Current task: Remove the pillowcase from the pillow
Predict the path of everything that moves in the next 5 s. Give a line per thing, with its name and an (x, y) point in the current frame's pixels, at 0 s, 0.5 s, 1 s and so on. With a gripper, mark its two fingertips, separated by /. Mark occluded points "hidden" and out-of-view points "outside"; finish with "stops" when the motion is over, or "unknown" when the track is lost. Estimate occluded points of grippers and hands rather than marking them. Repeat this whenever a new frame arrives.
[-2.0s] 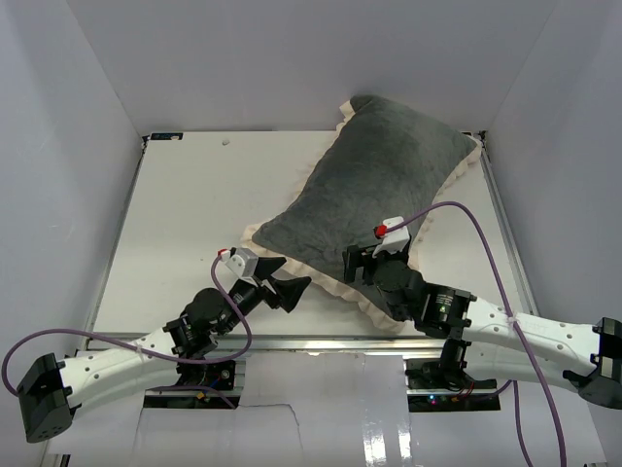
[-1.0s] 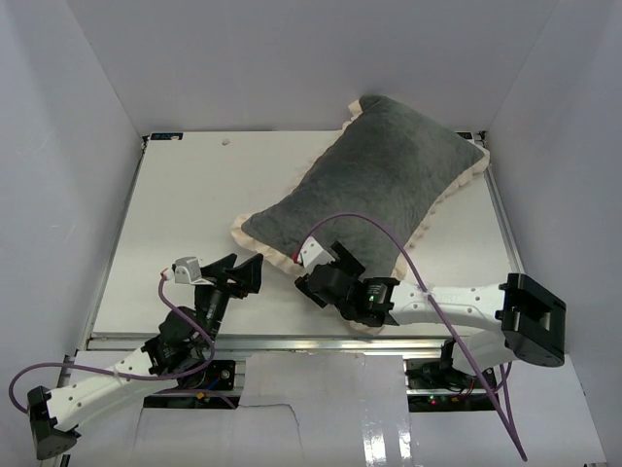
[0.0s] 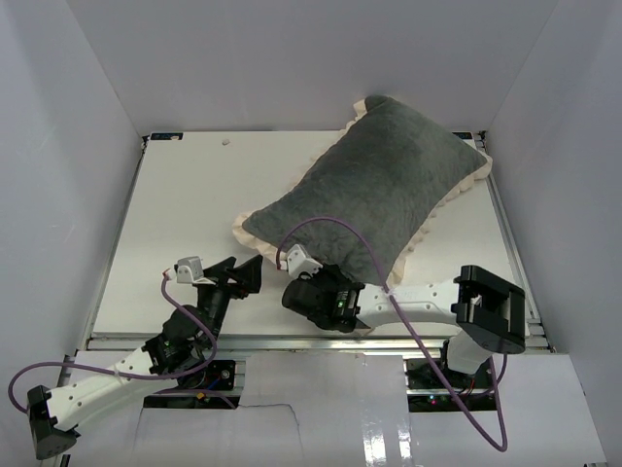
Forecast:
grey and white ruffled pillowcase: (365, 200) (354, 184) (344, 194) (336, 202) (336, 202) (336, 202) (335, 202) (347, 211) (386, 233) (377, 240) (367, 239)
white pillow: hidden hidden hidden hidden hidden hidden hidden hidden (395, 238) (377, 238) (367, 237)
robot's left gripper: (235, 256)/(260, 255) (258, 257)/(279, 264) (279, 264)/(304, 269) (273, 274)/(300, 273) (276, 290)/(303, 288) (291, 287)/(302, 286) (296, 284)/(296, 284) (306, 280)/(307, 280) (305, 214)/(305, 214) (261, 218)/(276, 212) (260, 203)/(283, 197)
robot's right gripper: (333, 267)/(333, 266) (296, 212)/(297, 212) (259, 215)/(285, 200) (367, 180)/(399, 181) (409, 195)/(434, 207) (419, 202)/(440, 217) (417, 201)/(432, 211) (437, 190)/(437, 190) (487, 92)/(487, 92) (385, 141)/(406, 143) (362, 135)/(386, 132)

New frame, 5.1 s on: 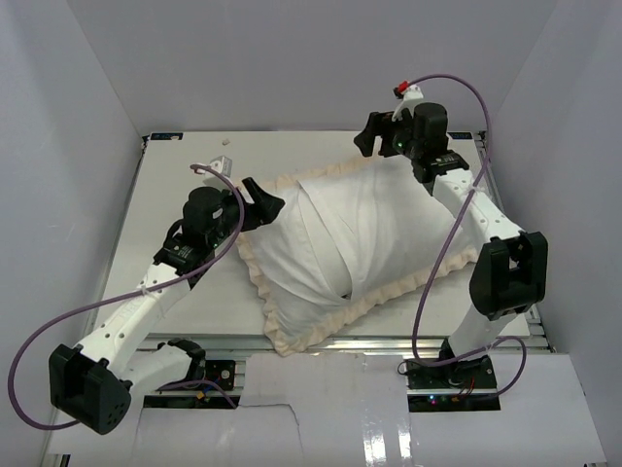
grey and white ruffled pillowcase: (367, 238) (373, 232) (385, 228) (387, 228) (386, 228) (386, 228) (386, 227) (386, 227) (386, 227) (386, 226) (385, 220)
white pillow: (367, 236) (373, 230) (385, 226) (387, 226) (386, 226) (386, 225) (386, 224) (386, 224) (386, 224) (386, 223) (386, 215)
robot's left gripper: (261, 207)/(283, 201) (277, 244)/(295, 241) (295, 232)/(312, 228) (292, 220)/(312, 219) (307, 241)/(329, 243) (307, 248)/(307, 248) (286, 263)/(286, 263) (280, 265)/(280, 265) (282, 266)/(282, 266) (276, 263)/(276, 263) (266, 260)/(266, 260)
robot's right gripper: (355, 139)/(380, 134) (332, 206)/(355, 196) (317, 214)/(341, 203) (328, 212)/(354, 202) (333, 233)/(360, 222) (332, 230)/(359, 221) (334, 225)/(363, 218) (336, 219)/(364, 211) (307, 238)/(327, 222) (300, 258)/(320, 238) (313, 225)/(314, 225)

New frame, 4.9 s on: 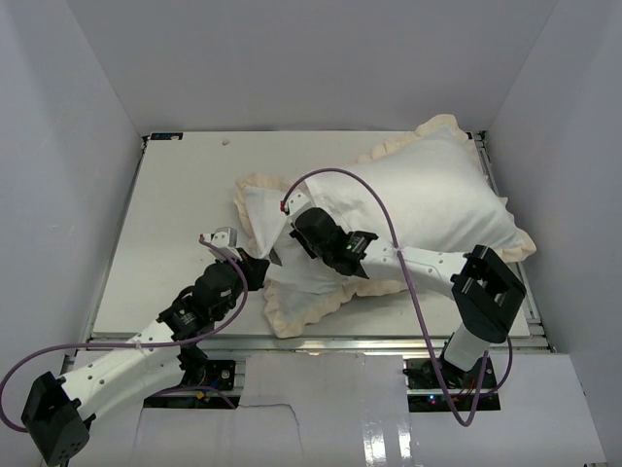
grey and white ruffled pillowcase: (386, 223) (379, 205) (380, 209) (383, 217) (383, 215) (382, 213) (378, 208) (375, 204) (376, 208) (385, 215) (381, 206)
white pillow: (387, 218) (383, 199) (384, 203) (386, 210) (386, 207) (387, 204) (383, 196) (381, 187) (381, 194) stops
robot's left gripper: (267, 261)/(267, 261) (271, 254)/(271, 254) (278, 256)/(278, 256) (286, 268)/(286, 268) (283, 268)/(283, 268) (278, 264)/(278, 264) (287, 264)/(287, 264) (287, 259)/(287, 259) (274, 236)/(289, 230) (281, 228)/(295, 226) (264, 198)/(264, 198)
robot's right gripper: (310, 235)/(311, 234) (331, 193)/(331, 192) (328, 199)/(331, 197) (300, 250)/(314, 235) (302, 271)/(323, 250) (315, 254)/(317, 253) (330, 203)/(331, 202) (337, 199)/(337, 199) (359, 213)/(359, 213) (360, 224)/(360, 224) (372, 217)/(372, 217)

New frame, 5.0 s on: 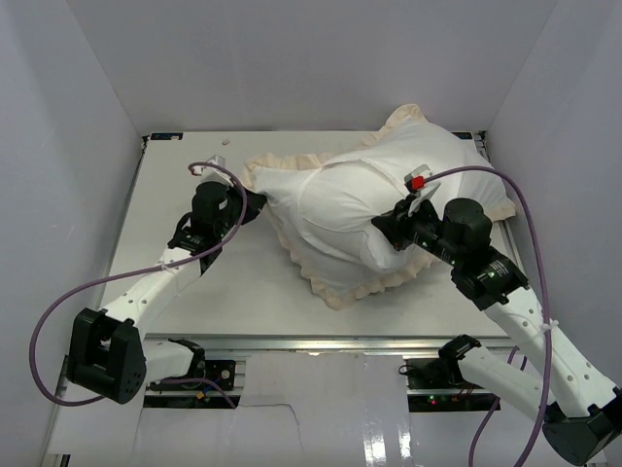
white pillow: (383, 197) (383, 196) (386, 196) (384, 193) (381, 195) (378, 198) (377, 199) (375, 201) (368, 201) (354, 201) (341, 202)
robot's left gripper: (264, 197)/(264, 197) (247, 193)/(247, 193) (253, 206)/(253, 206) (247, 196)/(263, 180) (288, 233)/(303, 222) (284, 242)/(297, 227) (296, 235)/(301, 226) (298, 237)/(298, 237) (294, 239)/(294, 239) (287, 242)/(287, 242) (261, 223)/(261, 223)
robot's right gripper: (372, 217)/(372, 217) (383, 217)/(383, 217) (386, 219)/(386, 219) (357, 208)/(357, 208) (316, 224)/(316, 224) (309, 220)/(310, 220) (306, 227)/(306, 227) (291, 233)/(318, 213) (315, 170)/(340, 158) (322, 171)/(323, 170) (344, 143)/(344, 143)

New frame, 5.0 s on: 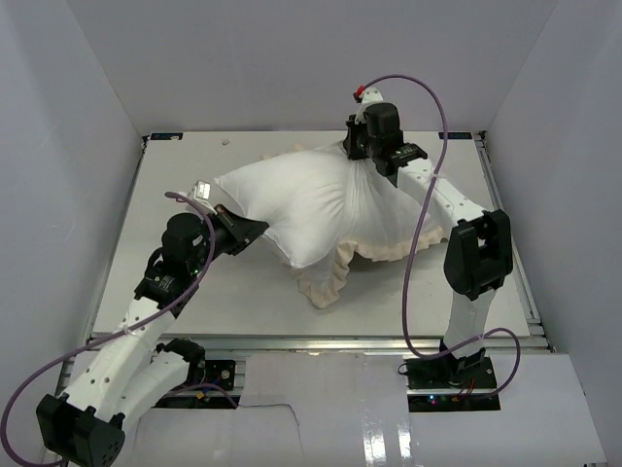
grey and white ruffled pillowcase: (376, 212) (376, 212) (376, 207) (380, 204) (381, 198) (373, 190) (366, 188) (366, 188) (368, 193) (373, 207) (381, 213)
white pillow: (341, 201) (336, 207) (338, 206) (339, 204) (333, 182) (320, 187) (317, 211) stops
robot's left gripper: (265, 223)/(265, 223) (262, 229)/(262, 229) (262, 229)/(262, 229) (265, 228)/(265, 228) (261, 186)/(261, 186) (251, 197)/(251, 197) (257, 253)/(257, 253) (257, 258)/(257, 258) (253, 256)/(253, 256) (238, 238)/(238, 238) (233, 232)/(233, 232)
robot's right gripper: (346, 143)/(346, 143) (342, 150)/(369, 144) (344, 197)/(372, 181) (323, 272)/(341, 256) (357, 240)/(357, 240) (373, 223)/(373, 223) (335, 198)/(358, 190) (259, 152)/(283, 134) (284, 170)/(284, 170) (333, 142)/(333, 142) (341, 145)/(367, 142)

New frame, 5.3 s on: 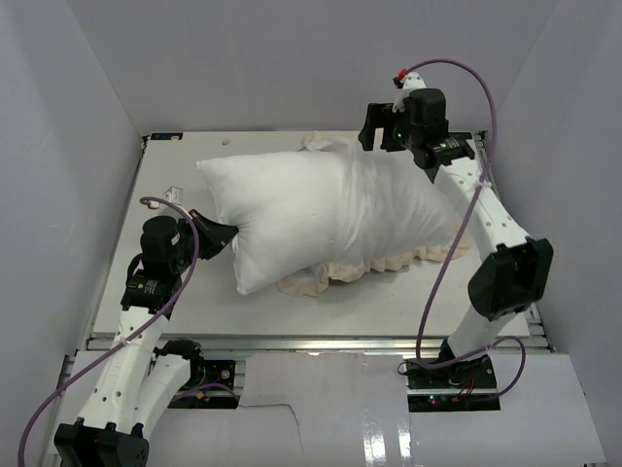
white pillow: (320, 211) (319, 210) (318, 200) (320, 182) (313, 192) (306, 213) (303, 223) (304, 216) (303, 208) (304, 211) (309, 211)
robot's left gripper: (235, 227)/(235, 227) (235, 231)/(235, 231) (239, 219)/(239, 219) (237, 172)/(237, 172) (238, 195)/(238, 195) (246, 243)/(246, 243) (248, 252)/(248, 252) (238, 235)/(238, 235) (214, 223)/(214, 223) (221, 224)/(221, 224) (227, 232)/(227, 232)
robot's right gripper: (360, 136)/(390, 134) (361, 181)/(388, 174) (329, 262)/(350, 247) (364, 242)/(365, 241) (387, 235)/(389, 235) (352, 202)/(378, 192) (292, 171)/(315, 156) (325, 151)/(325, 151) (345, 150)/(345, 150) (362, 155)/(389, 152) (367, 191)/(393, 181)

